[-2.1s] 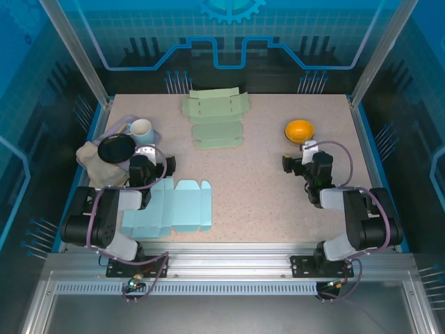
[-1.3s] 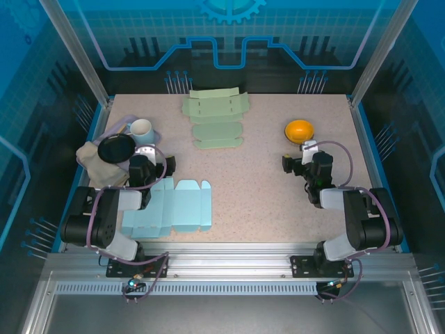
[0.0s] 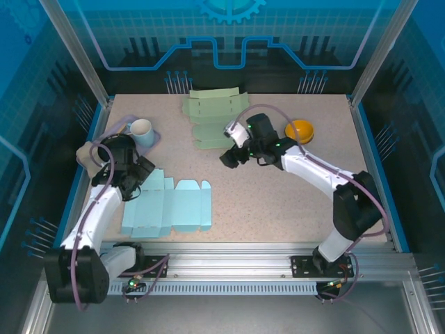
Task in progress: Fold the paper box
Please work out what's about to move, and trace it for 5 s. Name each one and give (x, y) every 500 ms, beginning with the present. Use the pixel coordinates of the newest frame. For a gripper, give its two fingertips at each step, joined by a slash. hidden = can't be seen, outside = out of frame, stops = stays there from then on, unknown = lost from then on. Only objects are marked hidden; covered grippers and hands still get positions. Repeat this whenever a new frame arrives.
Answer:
light blue paper box: (165, 206) (163, 206) (161, 206) (159, 206) (195, 198) (226, 191) (232, 189) (233, 189) (235, 187) (235, 168) (231, 172)
robot's left gripper: (131, 188)/(147, 168) (140, 183)/(148, 164) (140, 178)/(146, 163) (143, 170)/(143, 170) (183, 149)/(183, 149) (242, 147)/(243, 147) (186, 152)/(204, 146) (193, 177)/(208, 172) (206, 166)/(207, 165) (214, 138)/(215, 139) (212, 145)/(213, 146)
robot's right gripper: (222, 156)/(235, 142) (216, 170)/(226, 154) (215, 177)/(222, 161) (216, 181)/(222, 163) (244, 158)/(258, 142) (274, 163)/(295, 158) (271, 158)/(291, 154) (259, 159)/(278, 154) (254, 157)/(270, 149) (253, 137)/(261, 121) (257, 153)/(259, 137)

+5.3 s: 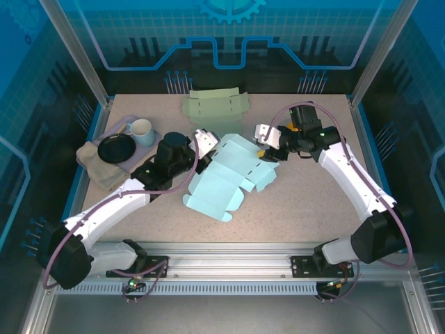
light blue paper box: (228, 174) (229, 173) (229, 173) (228, 171) (231, 172) (239, 169) (242, 176) (242, 178) (238, 183) stops
robot's left gripper: (214, 145)/(214, 145) (214, 145)/(215, 145) (214, 144)/(214, 145) (213, 143)/(213, 144) (214, 144)/(214, 145) (203, 123)/(210, 130) (216, 129)/(223, 138) (231, 143)/(235, 152) (232, 144)/(237, 153) (212, 137)/(225, 148) (212, 166)/(222, 168)
robot's right gripper: (258, 153)/(260, 140) (259, 154)/(260, 144) (259, 156)/(260, 147) (259, 156)/(260, 149) (262, 154)/(262, 154) (266, 148)/(266, 148) (266, 150)/(266, 150) (265, 152)/(265, 152) (264, 161)/(264, 161) (263, 155)/(263, 155) (261, 156)/(261, 156)

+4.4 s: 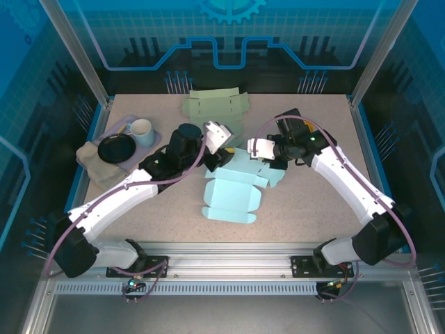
light blue paper box: (238, 182) (240, 182) (241, 183) (240, 182) (240, 182) (244, 186) (247, 180) (247, 176) (248, 178) stops
robot's left gripper: (224, 140)/(232, 149) (209, 162)/(220, 165) (214, 168)/(225, 169) (206, 171)/(219, 169) (217, 171)/(227, 168) (210, 169)/(221, 167) (187, 161)/(198, 161) (197, 167)/(207, 169) (202, 169)/(212, 171) (212, 167)/(220, 170) (221, 170)/(229, 173)
robot's right gripper: (263, 156)/(263, 156) (262, 154)/(262, 154) (261, 161)/(261, 161) (260, 161)/(260, 161) (260, 158)/(260, 158) (263, 163)/(263, 163) (260, 147)/(260, 147) (255, 149)/(255, 149) stops

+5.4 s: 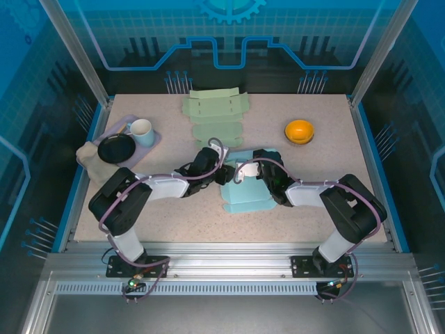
light blue paper box: (250, 179) (249, 179) (242, 177) (242, 177) (242, 179) (241, 177) (238, 174) (237, 175) (238, 176) (239, 179) (242, 186)
robot's left gripper: (222, 166)/(232, 169) (221, 159)/(228, 162) (215, 158)/(218, 159) (216, 159)/(220, 159) (211, 162)/(221, 163) (212, 166)/(221, 168) (219, 163)/(220, 163) (216, 160)/(216, 160) (209, 161)/(217, 161) (205, 164)/(216, 166) (207, 161)/(214, 163)
robot's right gripper: (256, 152)/(256, 152) (256, 152)/(256, 152) (252, 151)/(252, 151) (252, 151)/(252, 151) (252, 151)/(252, 151) (254, 151)/(254, 151) (255, 151)/(255, 151) (252, 148)/(252, 148) (251, 148)/(251, 148) (254, 154)/(254, 154) (252, 161)/(252, 161)

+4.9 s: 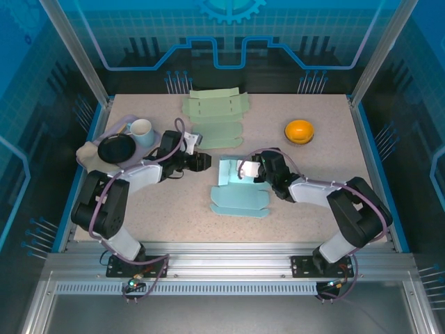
light blue paper box: (242, 186) (244, 187) (245, 188) (244, 189) (247, 188) (248, 186) (248, 185) (244, 185) (238, 186) (234, 190) (232, 196)
robot's left gripper: (204, 159)/(212, 161) (212, 182)/(220, 183) (206, 191)/(215, 188) (212, 194)/(220, 189) (215, 193)/(221, 190) (218, 194)/(222, 191) (221, 193)/(224, 192) (220, 191)/(223, 190) (208, 179)/(217, 178) (195, 180)/(205, 181) (199, 182)/(209, 186)
robot's right gripper: (252, 160)/(252, 160) (251, 169)/(251, 169) (249, 171)/(249, 171) (245, 172)/(245, 172) (250, 176)/(250, 176) (249, 174)/(249, 174) (249, 172)/(249, 172) (249, 171)/(249, 171) (242, 164)/(242, 164) (244, 160)/(244, 160) (240, 166)/(240, 166)

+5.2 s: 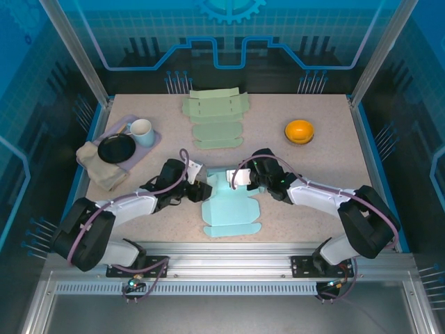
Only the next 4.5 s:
light blue paper box: (232, 198) (228, 194) (222, 190) (218, 188) (215, 187) (212, 186) (216, 191) (221, 197) (221, 196) (218, 190)
robot's left gripper: (202, 184)/(211, 189) (202, 178)/(210, 181) (201, 171)/(205, 171) (200, 167)/(203, 167) (202, 164)/(205, 164) (192, 167)/(203, 166) (194, 160)/(208, 162) (201, 173)/(211, 176) (204, 172)/(208, 173) (197, 164)/(198, 165)
robot's right gripper: (239, 168)/(239, 168) (240, 166)/(240, 166) (238, 163)/(238, 163) (236, 161)/(236, 161) (238, 162)/(238, 162) (236, 163)/(236, 163) (237, 165)/(237, 165) (236, 169)/(236, 169) (236, 170)/(236, 170) (236, 160)/(238, 155)

